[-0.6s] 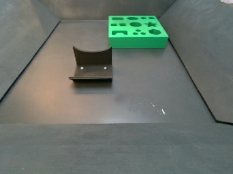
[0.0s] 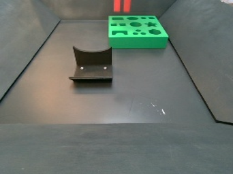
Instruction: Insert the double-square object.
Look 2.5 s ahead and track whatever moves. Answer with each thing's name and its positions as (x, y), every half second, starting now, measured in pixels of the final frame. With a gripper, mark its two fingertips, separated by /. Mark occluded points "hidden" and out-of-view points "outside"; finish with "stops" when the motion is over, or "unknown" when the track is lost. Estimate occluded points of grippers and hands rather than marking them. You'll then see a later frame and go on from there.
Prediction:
red double-square peg: (122, 3) (121, 6) (120, 8) (119, 10) (119, 12) (118, 16)
robot gripper: outside outside outside outside (110, 5)/(128, 4) (110, 10)/(127, 9)

